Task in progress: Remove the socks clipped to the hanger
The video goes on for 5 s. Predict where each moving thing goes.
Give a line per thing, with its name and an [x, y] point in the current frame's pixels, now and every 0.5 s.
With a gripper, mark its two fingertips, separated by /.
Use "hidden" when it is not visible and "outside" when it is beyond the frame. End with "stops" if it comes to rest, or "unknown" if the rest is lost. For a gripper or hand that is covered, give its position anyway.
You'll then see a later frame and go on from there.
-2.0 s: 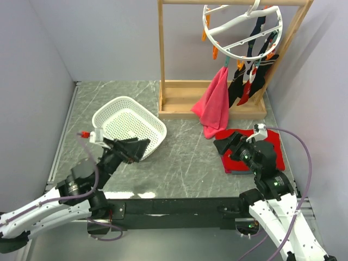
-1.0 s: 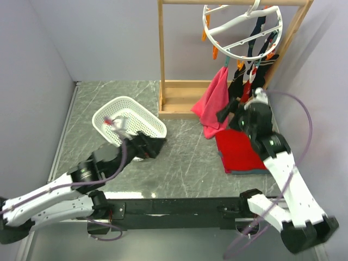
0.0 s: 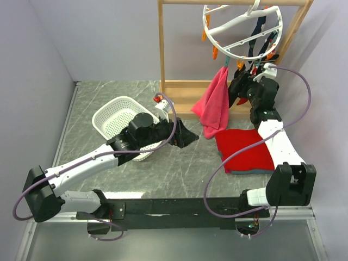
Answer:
black sock with white stripes: [236, 87] [235, 86] [235, 86] [236, 91] [237, 95] [233, 96] [231, 96] [228, 99] [227, 102] stops
robot's left gripper: [186, 130]/[198, 136] [188, 134]/[200, 139] [188, 133]/[199, 138] [192, 131]/[203, 136] [207, 106]/[219, 113] [215, 96]/[226, 108] [226, 94]/[229, 97] [229, 100]/[229, 100] [229, 102]/[229, 102] stops
robot's right gripper: [233, 81]/[248, 85] [230, 79]/[240, 81] [231, 81]/[231, 81] [236, 85]/[236, 85] [234, 88]/[234, 88] [229, 91]/[229, 91] [229, 92]/[229, 92] [230, 78]/[244, 82] [228, 68]/[244, 72] [228, 66]/[243, 69] [230, 66]/[241, 68]

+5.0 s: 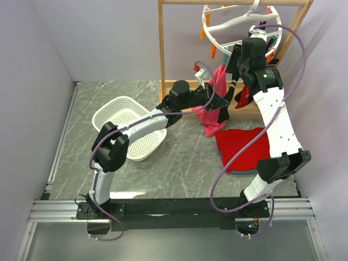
black sock with white stripes: [227, 102] [227, 119] [210, 139] [187, 140] [141, 120] [118, 115] [127, 117] [134, 119] stops
robot's left gripper: [229, 103]/[229, 103] [229, 108]/[229, 108] [214, 128]/[215, 128] [193, 131]/[193, 131] [141, 109]/[141, 109] [115, 101]/[115, 101] [124, 110]/[128, 105] [121, 115]/[135, 108] [169, 147]/[180, 149] [177, 158]/[186, 163] [177, 153]/[187, 160]
robot's right gripper: [230, 66]/[241, 68] [235, 66]/[238, 66] [228, 66]/[241, 70] [217, 95]/[237, 99] [204, 130]/[223, 131] [200, 131]/[219, 131] [196, 135]/[212, 133] [197, 135]/[214, 134] [211, 119]/[231, 121] [251, 91]/[268, 101] [250, 77]/[264, 83]

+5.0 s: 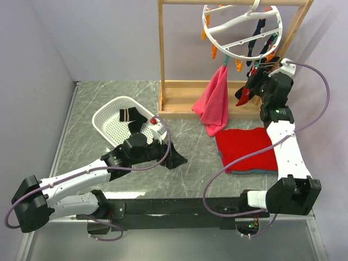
red Christmas sock: [247, 89] [247, 89] [247, 89] [245, 89] [241, 92] [240, 94] [239, 98] [239, 97] [238, 102] stops
robot's left gripper: [177, 153]/[187, 160] [183, 146]/[192, 152] [189, 143]/[197, 148] [193, 135]/[203, 141] [208, 113]/[217, 116] [230, 110]/[239, 118] [234, 109]/[236, 110] [229, 109]/[238, 116] [235, 97]/[244, 105] [239, 99]/[244, 104] [241, 103]/[242, 103]
robot's right gripper: [250, 77]/[264, 83] [246, 79]/[258, 83] [243, 86]/[250, 88] [246, 87]/[246, 87] [244, 85]/[244, 85] [241, 94]/[241, 94] [240, 94]/[240, 94] [240, 95]/[240, 95] [239, 95]/[240, 96] [239, 95]/[240, 95] [241, 81]/[253, 87]

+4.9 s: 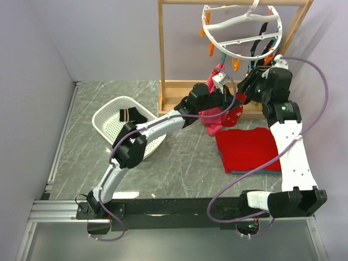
red Christmas sock: [238, 104] [237, 105] [237, 105] [232, 108] [218, 120] [178, 124] [141, 121] [133, 120] stops
robot's left gripper: [242, 103]/[242, 103] [241, 105]/[241, 105] [241, 104]/[241, 104] [239, 107]/[239, 107] [228, 115]/[228, 115] [187, 117]/[187, 117] [138, 108]/[139, 108] [129, 111]/[129, 111] [131, 115]/[145, 106] [178, 123]/[192, 121] [185, 127]/[197, 128]
robot's right gripper: [239, 85]/[251, 90] [245, 66]/[259, 71] [244, 66]/[255, 69] [250, 66]/[250, 66] [244, 66]/[255, 71] [237, 90]/[256, 98] [235, 87]/[254, 95] [233, 88]/[252, 94] [234, 87]/[253, 94] [241, 84]/[261, 92] [256, 78]/[273, 88]

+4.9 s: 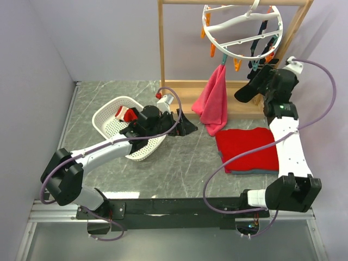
black sock with white stripes: [257, 82] [257, 82] [257, 82] [249, 87] [238, 88] [222, 87] [221, 94] [225, 96] [229, 99] [231, 101] [231, 103]
pink towel: [213, 101] [213, 101] [213, 101] [212, 100] [210, 97] [204, 90] [203, 86] stops
red snowflake sock: hidden hidden [259, 71] hidden hidden [255, 82] [253, 85] [248, 93] [249, 91] stops
dark navy sock: [262, 56] [262, 56] [262, 56] [261, 57] [264, 62] [268, 75] [267, 79] [268, 80] [267, 81] [263, 84] [263, 85]
robot's left gripper: [184, 127]/[197, 128] [184, 123]/[196, 127] [185, 123]/[199, 127] [191, 124]/[203, 127] [195, 123]/[206, 125] [189, 109]/[201, 115] [201, 105]/[213, 111] [218, 112]/[218, 112] [222, 117]/[222, 117] [221, 125]/[221, 125] [221, 128]/[221, 128]
robot's right gripper: [257, 78]/[275, 87] [250, 78]/[266, 86] [260, 78]/[264, 80] [248, 84]/[248, 84] [241, 84]/[241, 84] [219, 79]/[219, 79] [216, 89]/[216, 89] [221, 90]/[226, 91] [232, 76]/[250, 81] [241, 68]/[257, 73] [240, 66]/[252, 67]

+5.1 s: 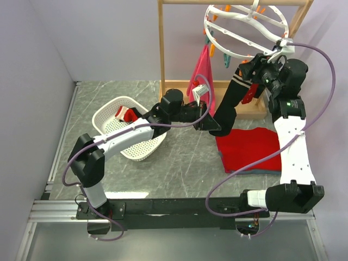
black sock with white stripes: [231, 103] [230, 105] [223, 126] [197, 119] [138, 102] [116, 94] [122, 109] [130, 120] stops
red snowflake sock: [251, 90] [248, 92] [245, 93] [246, 91] [248, 92] [247, 91] [247, 91] [245, 91] [245, 92] [241, 94] [242, 94]
dark navy sock: [263, 84] [262, 86] [261, 87] [262, 85] [263, 85] [262, 85] [262, 85] [261, 86] [261, 86] [257, 89] [257, 89]
robot's left gripper: [221, 128]/[221, 128] [220, 130]/[220, 130] [220, 131]/[220, 131] [203, 125]/[203, 125] [146, 96]/[146, 96] [113, 79]/[113, 79] [134, 108]/[134, 108] [143, 118]/[149, 111] [149, 109]/[159, 105] [204, 107]/[214, 112] [223, 96]/[231, 104]
robot's right gripper: [241, 65]/[253, 65] [237, 66]/[247, 65] [242, 63]/[243, 63] [242, 65]/[244, 65] [244, 65]/[246, 65] [242, 64]/[245, 64] [242, 63]/[244, 64] [241, 64]/[243, 64] [239, 65]/[241, 65] [233, 65]/[235, 65] [232, 65]/[235, 65]

